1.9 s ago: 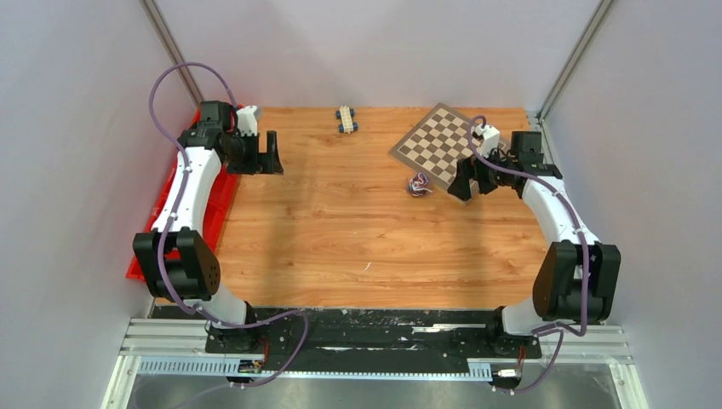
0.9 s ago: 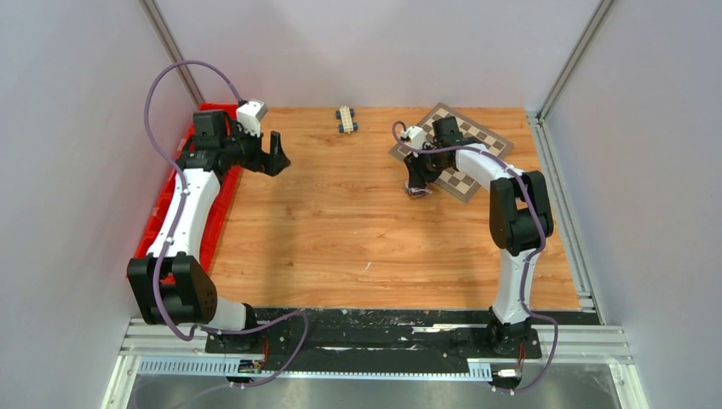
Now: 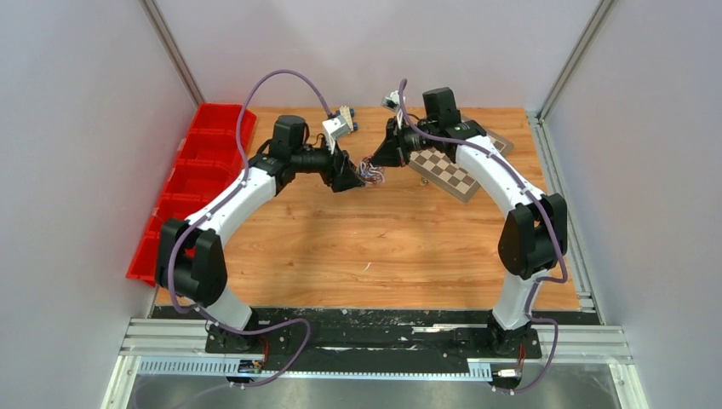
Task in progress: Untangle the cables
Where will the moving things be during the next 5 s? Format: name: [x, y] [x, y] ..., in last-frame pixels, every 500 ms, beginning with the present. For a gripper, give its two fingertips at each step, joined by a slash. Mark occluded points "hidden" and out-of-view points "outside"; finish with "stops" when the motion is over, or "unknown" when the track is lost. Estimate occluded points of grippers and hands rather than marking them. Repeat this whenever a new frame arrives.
dark brown cable: [371, 172] [392, 163] [407, 164] [413, 170] [393, 183] [379, 179] [380, 213] [389, 218] [386, 220] [382, 206] [374, 183]
white cable: [371, 172] [394, 163] [408, 163] [414, 166] [393, 182] [379, 179] [386, 215] [393, 223] [389, 225] [380, 209] [370, 183]
blue-violet cable: [370, 172] [360, 170] [353, 173] [351, 182] [374, 215] [365, 223] [364, 238] [377, 241] [376, 241] [374, 234] [357, 200]
orange cable: [371, 173] [384, 163] [394, 161] [400, 166] [386, 189] [374, 185] [378, 217] [386, 225] [383, 227] [380, 212] [373, 188]
thin red cable: [371, 172] [386, 163] [396, 161] [402, 165] [389, 186] [376, 183] [381, 216] [391, 224] [387, 225] [383, 211] [375, 187]
robot's left gripper: [356, 169]/[364, 183] [336, 171]/[336, 171] [296, 193]/[296, 193] [286, 206]/[286, 206] [296, 193]/[309, 209] [350, 171]/[360, 190] [358, 175]/[358, 175] [343, 179]/[352, 186] [328, 185]/[343, 192] [329, 185]/[343, 197] [358, 185]/[358, 185]
robot's right gripper: [370, 163]/[371, 162] [395, 155]/[395, 154] [434, 150]/[435, 150] [444, 152]/[444, 151] [399, 163]/[400, 163] [378, 158]/[378, 157] [388, 155]/[397, 143] [386, 187]/[399, 176] [383, 224]/[390, 214] [380, 203]/[381, 202] [366, 177]/[367, 177]

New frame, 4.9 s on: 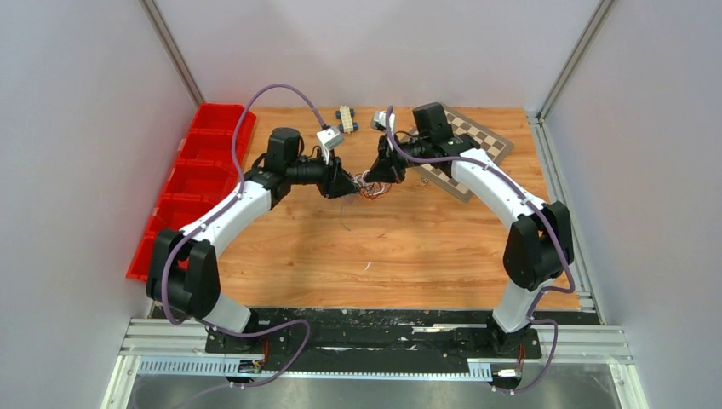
dark brown cable: [373, 185] [380, 170] [391, 156] [394, 152] [393, 153] [389, 177] [384, 220] [384, 221] [382, 219] [359, 198] [324, 162]
white cable: [370, 184] [369, 177] [359, 178] [353, 180] [351, 181] [350, 199] [350, 234] [350, 235] [351, 235] [360, 228] [379, 214]
blue-violet cable: [357, 200] [361, 201] [360, 184] [358, 179] [355, 178] [351, 194] [347, 223] [346, 224] [349, 225] [370, 218] [397, 208]
orange cable: [373, 190] [371, 179] [378, 168] [378, 166] [376, 168] [361, 198] [336, 249] [335, 251] [336, 249] [362, 241] [381, 232]
thin red cable: [375, 189] [375, 176] [380, 166] [380, 164] [378, 166] [378, 187] [379, 223] [379, 225] [379, 225] [390, 216] [394, 202]
robot's left gripper: [355, 182]/[360, 189] [337, 197]/[337, 197] [293, 221]/[293, 221] [272, 253]/[272, 253] [265, 253]/[265, 253] [272, 230]/[272, 230] [275, 208]/[292, 225] [347, 208]/[357, 214] [360, 221]/[360, 221] [314, 177]/[314, 177] [231, 118]/[231, 118]
robot's right gripper: [366, 180]/[366, 179] [400, 147]/[400, 146] [429, 112]/[430, 112] [451, 97]/[451, 96] [456, 97]/[456, 96] [416, 151]/[417, 150] [414, 180]/[430, 168] [395, 203]/[404, 198] [372, 229]/[383, 224] [409, 224]/[410, 224] [436, 227]/[437, 226]

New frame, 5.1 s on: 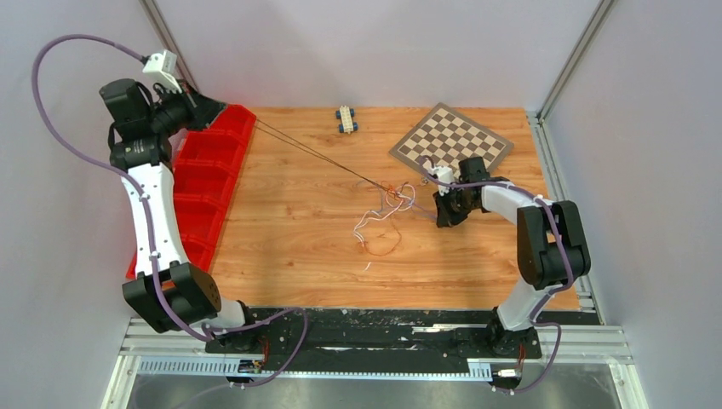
dark brown cable: [315, 153] [288, 131] [321, 224] [319, 234] [319, 234] [319, 232] [323, 209] [295, 201] [299, 218] stops
white cable: [385, 210] [399, 205] [397, 220] [404, 225] [403, 229] [399, 227] [402, 222] stops
blue-violet cable: [404, 206] [425, 203] [415, 211] [420, 217] [420, 219] [419, 218] [418, 213] stops
orange cable: [385, 229] [408, 221] [401, 229] stops
thin red cable: [395, 198] [403, 197] [399, 219] [404, 223] [403, 225] [404, 224] [406, 220] stops
robot's left gripper: [222, 103]/[222, 103] [213, 79]/[213, 79] [274, 195]/[274, 195] [302, 193]/[316, 209] [377, 219]/[387, 231] [383, 220]/[383, 220] [345, 165]/[345, 165] [291, 146]/[291, 146] [273, 192]/[291, 207] [281, 195]/[296, 211] [298, 209]/[313, 219]
robot's right gripper: [440, 225]/[440, 225] [460, 226]/[461, 225] [447, 214]/[448, 213] [431, 209]/[443, 198] [410, 218]/[422, 214] [414, 223]/[421, 220] [424, 217]/[425, 217] stops

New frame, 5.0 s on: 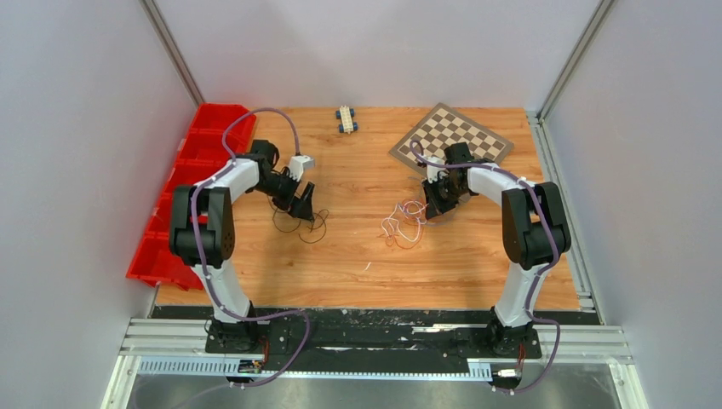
dark brown cable: [300, 220] [299, 220] [299, 219] [296, 209] [297, 203] [298, 185] [245, 76] [209, 55] [206, 69] [219, 98] hidden
robot's left gripper: [299, 210]/[314, 219] [307, 206]/[324, 222] [282, 200]/[302, 218] [271, 195]/[290, 205] [281, 201]/[282, 201] [291, 188]/[291, 188] [235, 65]/[235, 65] [190, 37]/[190, 37] [192, 53]/[192, 53] [206, 95]/[206, 95] [212, 118]/[212, 118]

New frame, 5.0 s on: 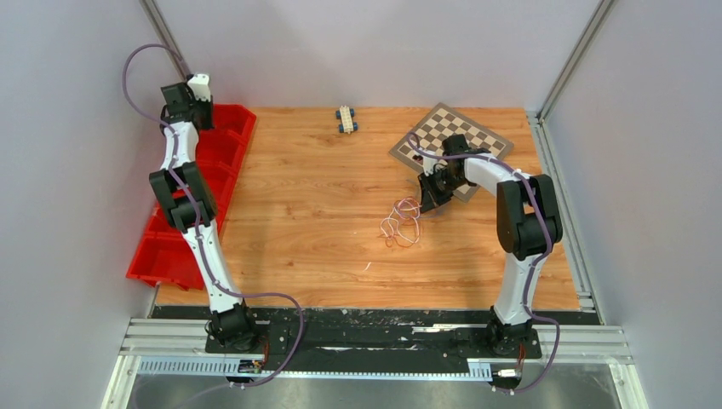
white cable: [402, 221] [402, 221] [401, 221] [400, 221] [402, 223] [402, 223] [403, 224] [403, 224] [401, 225] [397, 222] [387, 216]
thin red cable: [406, 216] [406, 216] [404, 216] [404, 216] [405, 216] [406, 216] [407, 217] [406, 217] [404, 215] [374, 177] [286, 76]
robot's left gripper: [212, 119]/[212, 119] [207, 117]/[207, 117] [213, 115]/[213, 115] [202, 111]/[223, 119] [208, 93]/[234, 106] [351, 189]/[360, 202] [390, 212]/[397, 223] [401, 228]/[401, 228] [400, 217]/[400, 217] [379, 184]/[379, 184] [282, 62]/[282, 62]

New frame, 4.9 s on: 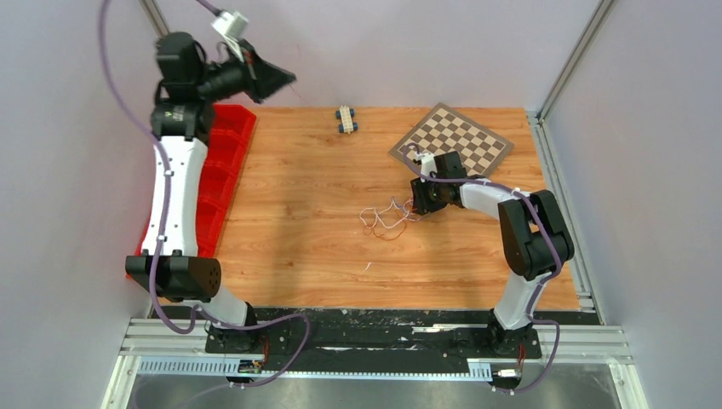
thin red cable: [299, 82] [197, 28] [166, 37] [166, 68] [177, 93] [170, 85] [181, 73] [197, 62] [192, 77] [176, 80] [183, 115]
robot's left gripper: [297, 77]/[297, 77] outside [142, 10]/[142, 10] [155, 37]/[155, 37] [133, 42]/[133, 42] [112, 28]/[112, 28] [135, 1]/[135, 1] outside [155, 6]/[155, 6] [133, 22]/[133, 22] [157, 65]/[157, 65]

